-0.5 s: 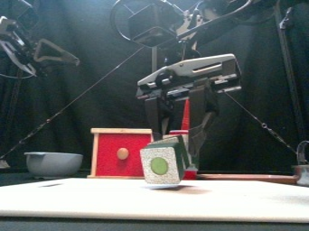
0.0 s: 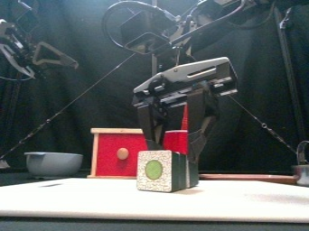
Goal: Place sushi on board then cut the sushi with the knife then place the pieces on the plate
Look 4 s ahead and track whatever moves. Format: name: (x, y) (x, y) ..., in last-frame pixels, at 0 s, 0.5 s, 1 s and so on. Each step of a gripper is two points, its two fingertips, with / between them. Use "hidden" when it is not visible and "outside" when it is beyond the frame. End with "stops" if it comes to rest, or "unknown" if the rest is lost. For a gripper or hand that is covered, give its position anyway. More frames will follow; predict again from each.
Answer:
robot's right gripper: (193, 143)/(155, 147) (198, 141)/(155, 148) (174, 118)/(150, 127) (157, 110)/(150, 120) (157, 115)/(158, 120) (160, 92)/(161, 100) (169, 88)/(170, 94) (179, 92)/(178, 99) (183, 102)/(182, 107)

